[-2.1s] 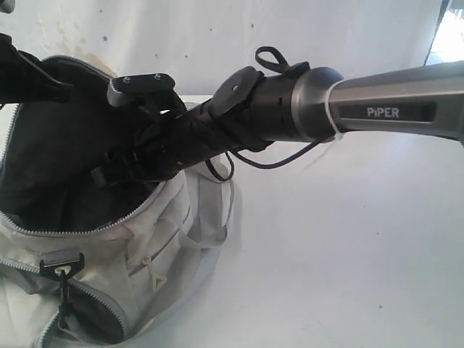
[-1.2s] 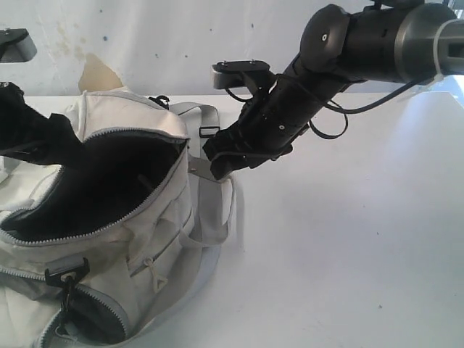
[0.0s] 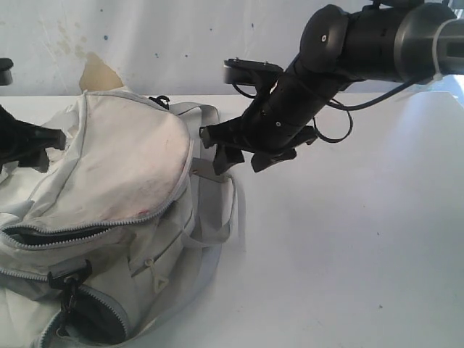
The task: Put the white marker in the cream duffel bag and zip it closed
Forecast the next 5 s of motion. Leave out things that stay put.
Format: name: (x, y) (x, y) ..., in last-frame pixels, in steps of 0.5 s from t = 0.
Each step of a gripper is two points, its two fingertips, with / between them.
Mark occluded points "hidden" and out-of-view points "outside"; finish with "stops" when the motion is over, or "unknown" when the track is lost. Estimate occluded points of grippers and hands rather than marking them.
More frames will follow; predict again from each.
cream duffel bag: (102, 219) (102, 219) (111, 217) (134, 213) (158, 209) (160, 209) (163, 209) stops
robot's left gripper: outside/(49, 166) (12, 190)/(58, 185) (49, 201)/(85, 192) (69, 185)/(69, 185) (119, 124)/(119, 124) (135, 92)/(135, 92) (151, 82)/(158, 74) (97, 81)/(104, 79) (50, 127)/(51, 126) (55, 203)/(59, 202) (50, 204)/(93, 187)
robot's right gripper: (215, 172)/(251, 169) (179, 146)/(212, 149) (173, 154)/(203, 158) (193, 168)/(194, 169) (246, 159)/(247, 159) (261, 163)/(262, 164) (245, 194)/(251, 196) (257, 173)/(296, 177) (306, 163)/(344, 167) (305, 165)/(339, 162) (276, 141)/(305, 142)

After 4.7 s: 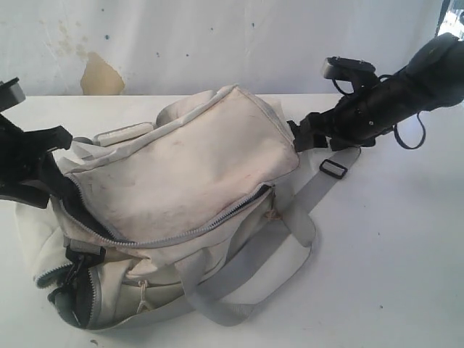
cream duffel bag: (165, 209) (165, 209) (167, 209) (177, 208) (196, 205) (204, 207) (204, 208) (204, 208) (204, 208) (201, 210) (199, 211)
robot's left gripper: (50, 202)/(75, 194) (69, 206)/(108, 187) (96, 222)/(119, 208) (87, 196)/(87, 196) (72, 160)/(73, 160) (77, 142)/(77, 142) (91, 134)/(91, 134) (131, 144)/(132, 144) (236, 239)/(236, 239) (255, 249)/(255, 249) (255, 241)/(302, 250)
robot's right gripper: (293, 147)/(325, 147) (272, 151)/(301, 152) (281, 156)/(284, 156) (291, 154)/(293, 154) (323, 170)/(326, 171) (333, 189)/(336, 190) (330, 187)/(333, 188) (330, 186)/(333, 187) (330, 186)/(333, 187) (308, 168)/(311, 169) (304, 170)/(306, 171)

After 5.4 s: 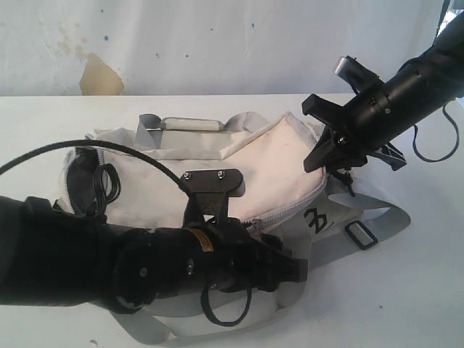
cream duffel bag: (199, 212) (199, 212) (199, 212) (198, 214) (201, 216) (207, 213) (209, 203) (213, 210) stops
robot's left gripper: (251, 256)/(297, 263) (258, 242)/(284, 245) (271, 242)/(272, 243) (266, 267)/(268, 267) (163, 264)/(164, 264) (68, 212)/(69, 212) (73, 145)/(74, 145) (102, 170)/(102, 170) (83, 213)/(104, 230) (82, 226)/(109, 240) (101, 248)/(127, 258)
robot's right gripper: (303, 170)/(305, 172) (303, 170)/(305, 172) (303, 171)/(305, 172) (313, 181)/(316, 182) (324, 180)/(327, 181) (339, 179)/(342, 180) (338, 173)/(341, 173) (326, 164)/(360, 163) (304, 147)/(334, 147) (261, 170)/(288, 160) (233, 185)/(258, 169)

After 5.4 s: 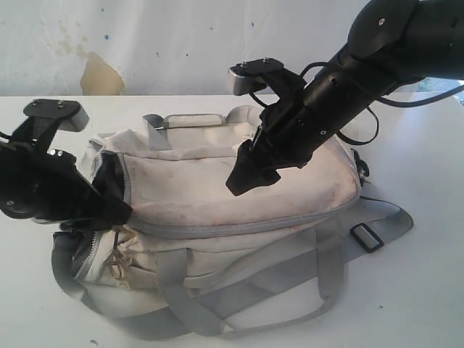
robot's left gripper: (99, 206)/(134, 218) (60, 187)/(112, 181) (112, 173)/(142, 161) (124, 196)/(151, 184) (92, 166)/(124, 163) (90, 239)/(117, 247) (113, 250)/(139, 254) (137, 251)/(138, 252) (119, 257)/(119, 257) (131, 215)/(131, 215) (138, 200)/(138, 200)
robot's right gripper: (229, 191)/(253, 173) (213, 211)/(232, 185) (211, 212)/(230, 187) (211, 213)/(230, 188) (211, 214)/(230, 188) (211, 214)/(230, 189) (212, 215)/(230, 190) (212, 216)/(231, 191) (184, 242)/(201, 211) (148, 234)/(167, 197) (149, 209)/(163, 179)

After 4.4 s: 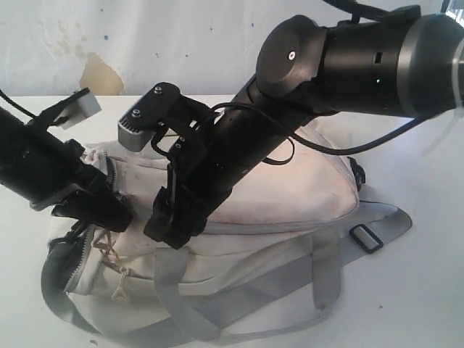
cream duffel bag: (209, 212) (207, 207) (208, 205) (209, 203) (213, 203) (220, 204) stops
robot's left gripper: (132, 227)/(132, 227) (138, 200)/(138, 200) (141, 194)/(141, 194) (126, 168)/(126, 168) (106, 148)/(106, 148) (80, 128)/(80, 128) (132, 196)/(137, 196) (138, 201)/(150, 203) (155, 201)/(174, 205) (170, 208)/(184, 210) (175, 198)/(188, 197)
robot's right gripper: (149, 237)/(167, 201) (147, 212)/(165, 177) (167, 199)/(169, 195) (172, 190)/(173, 187) (174, 181)/(176, 177) (210, 197)/(211, 194) stops

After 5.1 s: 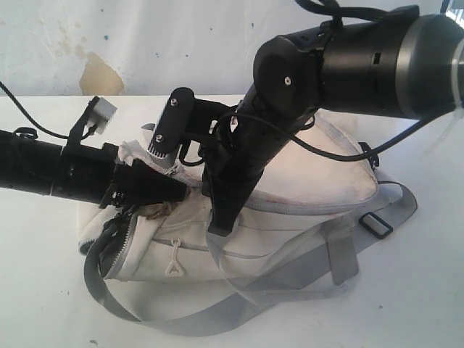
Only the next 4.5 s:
cream duffel bag: (224, 203) (224, 203) (224, 204) (225, 204) (225, 204) (225, 204) (225, 204) (225, 204) (226, 205) (232, 209)
robot's left gripper: (176, 196)/(190, 195) (177, 204)/(178, 204) (154, 193)/(154, 193) (124, 163)/(124, 163) (142, 197)/(142, 197) (150, 208)/(168, 215) (164, 212)/(183, 216) (178, 207)/(185, 206) (134, 177)/(138, 175) (123, 161)/(123, 161)
robot's right gripper: (209, 195)/(210, 192) (210, 195)/(210, 192) (210, 197)/(211, 194) (214, 199)/(215, 196) (214, 199)/(215, 196) (214, 199)/(215, 196) (214, 199)/(215, 196) (215, 199)/(215, 196) (218, 200)/(219, 197) (229, 206)/(230, 203)

